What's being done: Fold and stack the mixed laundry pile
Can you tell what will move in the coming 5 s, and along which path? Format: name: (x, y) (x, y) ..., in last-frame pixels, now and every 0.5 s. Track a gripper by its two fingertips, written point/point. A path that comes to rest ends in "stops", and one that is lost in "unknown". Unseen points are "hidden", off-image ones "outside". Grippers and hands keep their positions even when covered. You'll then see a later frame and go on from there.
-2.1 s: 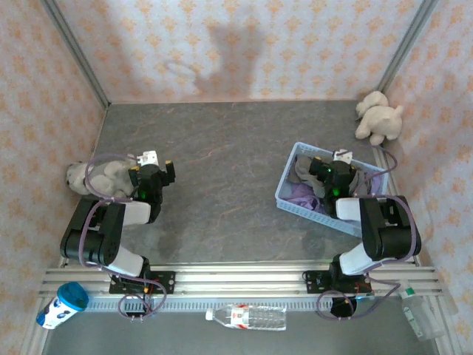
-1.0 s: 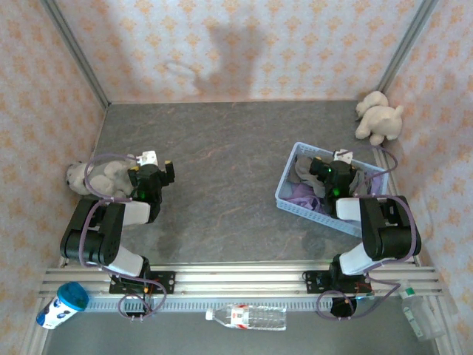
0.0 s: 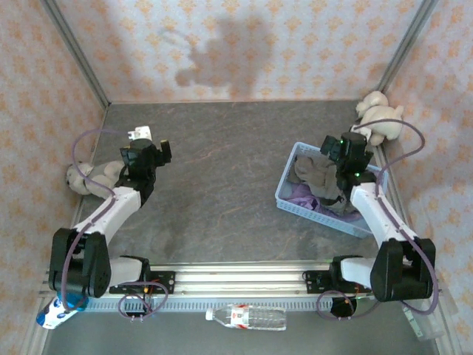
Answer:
light blue laundry basket: (331, 190) (331, 190) (328, 178) (333, 143) (336, 134) stops
grey drawstring shorts: (330, 182) (330, 182) (329, 173) (334, 141) (337, 133) (338, 132) (340, 129) (315, 144) (283, 164) (265, 175) (269, 173)
purple printed shirt: (330, 196) (330, 196) (325, 184) (330, 147) (333, 137) stops
robot's left gripper: (133, 147)/(161, 143) (164, 167)/(187, 157) (174, 177)/(195, 163) (174, 173)/(195, 158) (183, 170)/(204, 155) (190, 168)/(212, 154) (191, 166)/(212, 152) (189, 161)/(210, 147) (151, 175)/(171, 156) (166, 193)/(187, 179) (200, 175)/(224, 168)
robot's right gripper: (333, 141)/(359, 151) (319, 176)/(338, 186) (299, 175)/(313, 187) (308, 118)/(318, 133) (318, 108)/(331, 125) (328, 112)/(338, 123) (338, 105)/(338, 105) (349, 41)/(349, 41) (223, 110)/(231, 116) (245, 155)/(260, 162) (246, 206)/(263, 210)

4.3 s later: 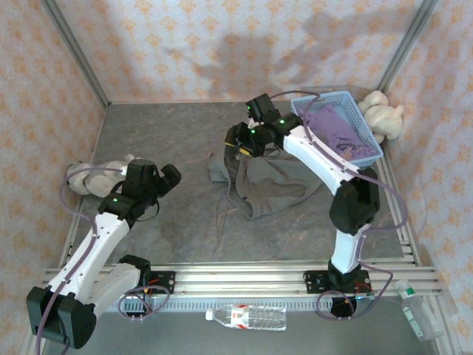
grey drawstring shorts: (264, 176) (268, 174) (272, 172) (273, 168) (261, 149) (244, 115) (228, 150) (226, 162) (231, 163) (232, 163) (236, 161)
robot's left gripper: (154, 190)/(174, 173) (189, 185)/(212, 176) (211, 169)/(232, 166) (209, 173)/(210, 173) (198, 131)/(198, 131) (172, 87)/(172, 87) (153, 108)/(153, 108) (169, 99)/(169, 99) (161, 125)/(186, 116) (180, 185)/(189, 181) (195, 207)/(203, 202)
robot's right gripper: (228, 143)/(241, 149) (252, 195)/(269, 200) (251, 205)/(267, 209) (265, 204)/(266, 204) (286, 142)/(286, 143) (291, 90)/(291, 91) (286, 117)/(286, 117) (276, 94)/(276, 94) (272, 95)/(285, 105) (259, 157)/(273, 164) (249, 149)/(263, 156)

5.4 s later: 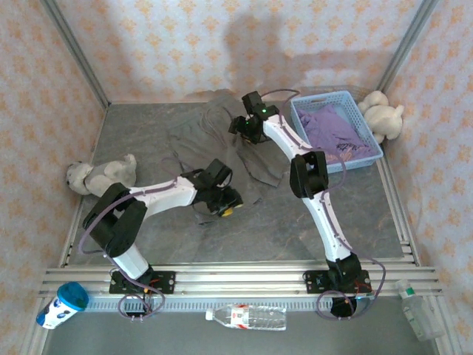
grey drawstring shorts: (225, 154) (225, 154) (224, 162) (225, 172) (226, 171) (227, 170) (226, 170) (224, 171) (224, 171) (219, 177) (219, 162)
robot's left gripper: (231, 210)/(239, 205) (203, 146)/(204, 146) (181, 146)/(181, 146) (180, 188)/(180, 188) (168, 183)/(182, 173) (147, 189)/(166, 175) (153, 199)/(162, 192) (151, 196)/(153, 195) (151, 202)/(160, 195) (151, 201)/(151, 201) (147, 171)/(147, 171)
robot's right gripper: (232, 133)/(245, 139) (247, 153)/(262, 158) (226, 200)/(231, 201) (264, 194)/(270, 195) (266, 199)/(283, 199) (263, 230)/(275, 230) (266, 228)/(267, 228) (269, 224)/(270, 224) (271, 223)/(271, 223) (272, 228)/(272, 228) (275, 171)/(275, 171)

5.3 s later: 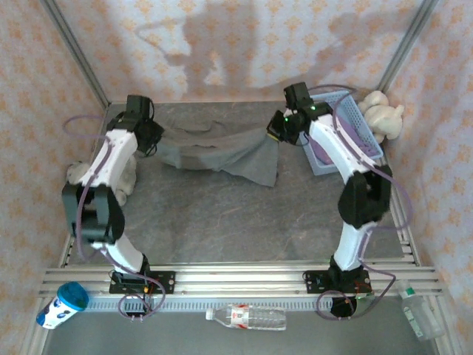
grey drawstring shorts: (220, 149) (217, 146) (215, 143) (219, 161) (225, 189) (224, 190) (224, 190) (225, 190) (227, 183) (232, 166) (232, 166)
robot's left gripper: (154, 139)/(154, 139) (163, 129)/(175, 118) (179, 148)/(190, 141) (172, 169)/(183, 163) (165, 199)/(180, 191) (152, 173)/(167, 163) (165, 173)/(165, 173) (159, 174)/(159, 174) (160, 130)/(167, 125) (156, 155)/(177, 142) (158, 168)/(172, 160)
robot's right gripper: (271, 135)/(271, 135) (271, 124)/(282, 130) (244, 156)/(254, 158) (255, 181)/(263, 181) (266, 210)/(278, 210) (270, 165)/(283, 168) (273, 172)/(273, 172) (284, 170)/(284, 170) (294, 142)/(299, 145) (282, 153)/(301, 162) (283, 197)/(299, 206)

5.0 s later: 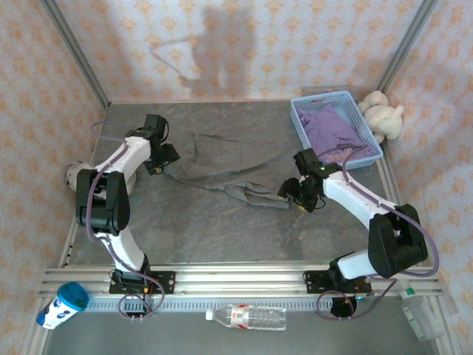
grey drawstring shorts: (232, 166) (231, 167) (227, 175) (226, 177) (225, 181) (224, 185) (225, 187) (226, 188) stops
robot's left gripper: (157, 168)/(172, 159) (160, 167)/(160, 167) (147, 173)/(154, 169) (151, 176)/(161, 169) (172, 159)/(180, 153) (167, 169)/(176, 162) (165, 174)/(178, 163) (171, 175)/(179, 170) (156, 163)/(173, 155) (149, 193)/(168, 184) (166, 199)/(174, 194)
robot's right gripper: (283, 196)/(299, 205) (292, 195)/(292, 196) (290, 200)/(290, 200) (283, 194)/(288, 195) (269, 188)/(273, 190) (279, 196)/(283, 199) (285, 179)/(295, 183) (277, 201)/(285, 205) (278, 198)/(286, 203) (274, 190)/(283, 195) (272, 190)/(281, 195)

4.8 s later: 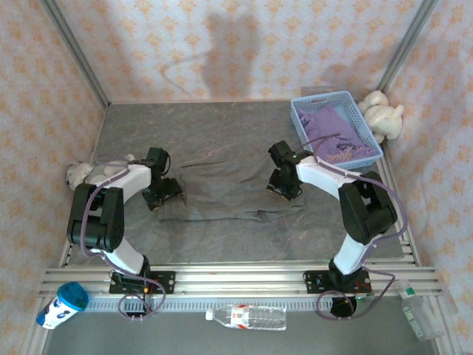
grey drawstring shorts: (228, 189) (231, 188) (220, 184) (222, 185) (231, 186) (239, 187) (240, 188) (240, 188) (241, 187) (245, 189) (248, 194)
robot's left gripper: (159, 205)/(176, 195) (170, 192)/(171, 191) (160, 165)/(162, 165) (178, 154)/(179, 154) (201, 154)/(203, 154) (233, 160)/(237, 161) (234, 159)/(257, 159) (204, 191)/(209, 191) (224, 212)/(224, 212) (220, 207)/(220, 207) (219, 205)/(219, 205)
robot's right gripper: (273, 190)/(283, 195) (245, 180)/(252, 182) (224, 190)/(224, 190) (217, 188)/(219, 189) (266, 191)/(271, 194) (265, 193)/(268, 195) (271, 191)/(280, 196) (259, 188)/(275, 196) (253, 191)/(260, 196) (266, 182)/(267, 183) (267, 212)/(277, 217)

